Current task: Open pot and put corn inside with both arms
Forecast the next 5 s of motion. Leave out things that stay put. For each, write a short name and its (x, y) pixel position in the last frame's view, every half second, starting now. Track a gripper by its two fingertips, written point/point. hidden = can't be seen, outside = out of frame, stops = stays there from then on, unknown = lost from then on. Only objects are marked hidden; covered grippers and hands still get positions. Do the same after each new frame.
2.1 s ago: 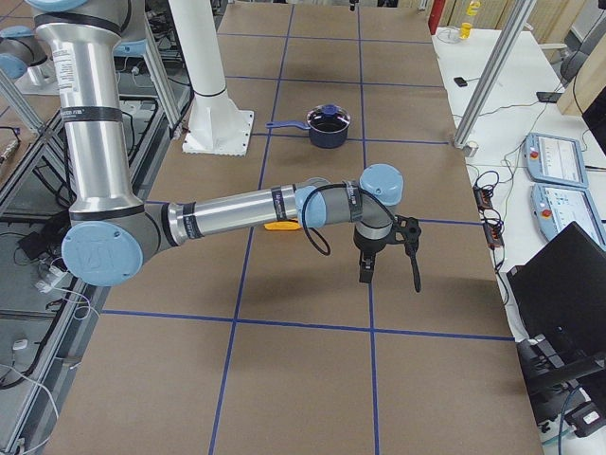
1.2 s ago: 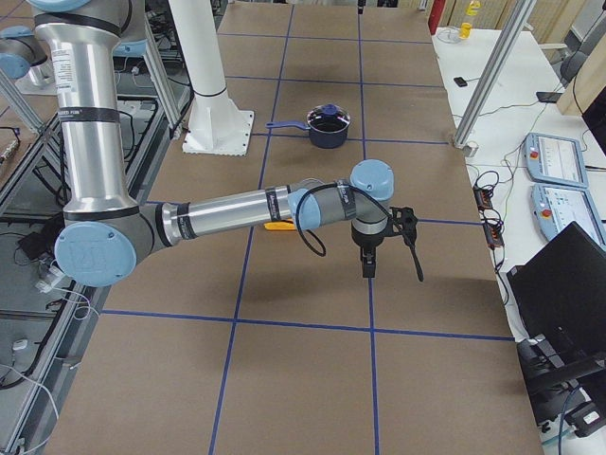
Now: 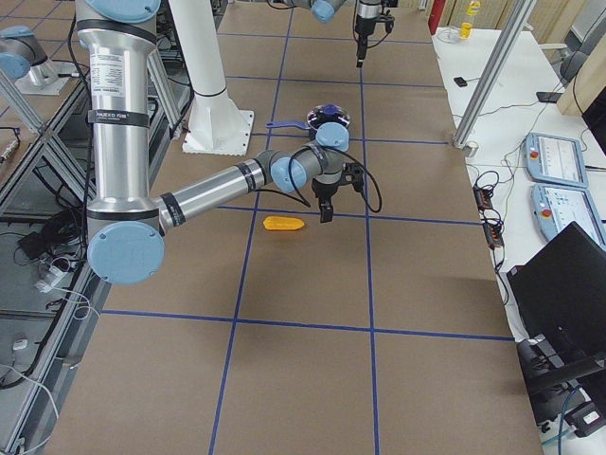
yellow corn cob: (283, 224) (283, 224) (283, 224) (283, 224) (283, 224) (283, 224) (284, 223) (284, 222) (285, 221) (307, 182) (321, 152)
glass lid with blue knob: (329, 117) (329, 117) (329, 117) (329, 117) (329, 117) (329, 116) (336, 103) (344, 90) (351, 77) (353, 65) (353, 57)
left gripper: (326, 223)/(329, 218) (312, 223)/(315, 219) (298, 223)/(302, 219) (292, 225)/(297, 221) (287, 227)/(292, 222) (281, 229)/(287, 224) (279, 229)/(285, 223) (277, 228)/(284, 222) (276, 228)/(282, 222) (297, 189)/(304, 183) (310, 158)/(317, 152)
right gripper: (359, 67)/(360, 64) (349, 85)/(350, 81) (339, 102)/(341, 98) (336, 105)/(338, 102) (334, 109)/(336, 105) (331, 113)/(333, 109) (338, 99)/(340, 96) (345, 86)/(347, 82) (351, 73)/(354, 69) (352, 60)/(355, 56) (352, 53)/(355, 49)

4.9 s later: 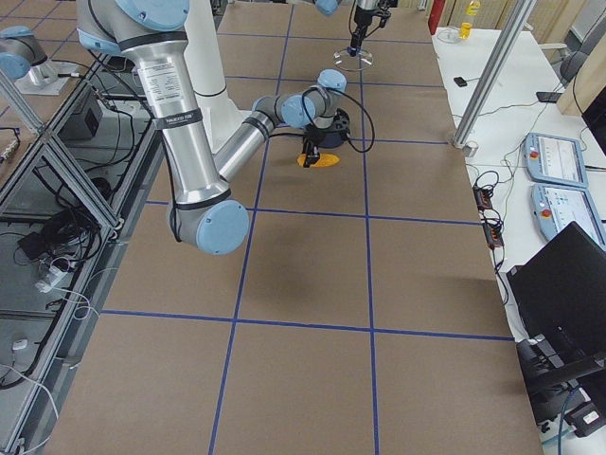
yellow corn cob: (318, 160) (328, 131) (330, 122) (329, 124) stops
glass lid with blue knob: (353, 59) (354, 54) hidden hidden hidden hidden hidden hidden hidden (343, 65) (343, 65)
left gripper: (307, 167)/(314, 161) (317, 137)/(324, 132) (323, 123)/(329, 118) (327, 119)/(332, 114) (331, 114)/(335, 110) (335, 116)/(339, 112) (340, 123)/(344, 118) (348, 131)/(351, 126) (360, 143)/(364, 138) (372, 154)/(377, 150) (375, 181)/(381, 176)
right gripper: (352, 54)/(355, 50) (353, 50)/(356, 46) (352, 49)/(355, 46) (351, 51)/(354, 48) (349, 53)/(352, 49) (348, 54)/(351, 50) (347, 54)/(350, 50) (348, 50)/(350, 46) (351, 39)/(354, 35) (355, 28)/(357, 24) outside

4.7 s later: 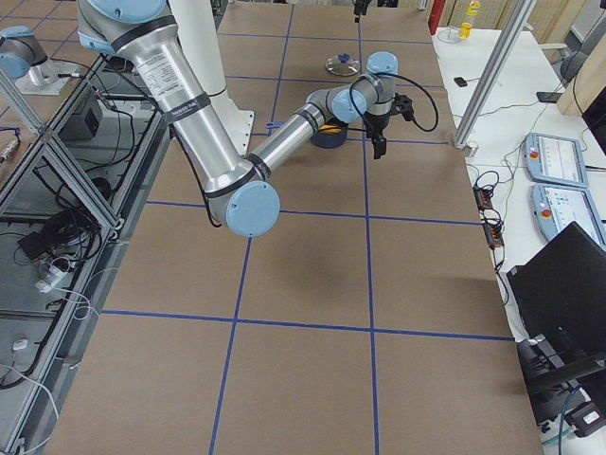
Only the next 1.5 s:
left gripper: (377, 159)/(383, 155) (374, 197)/(379, 192) (371, 235)/(376, 230) (368, 264)/(374, 260)

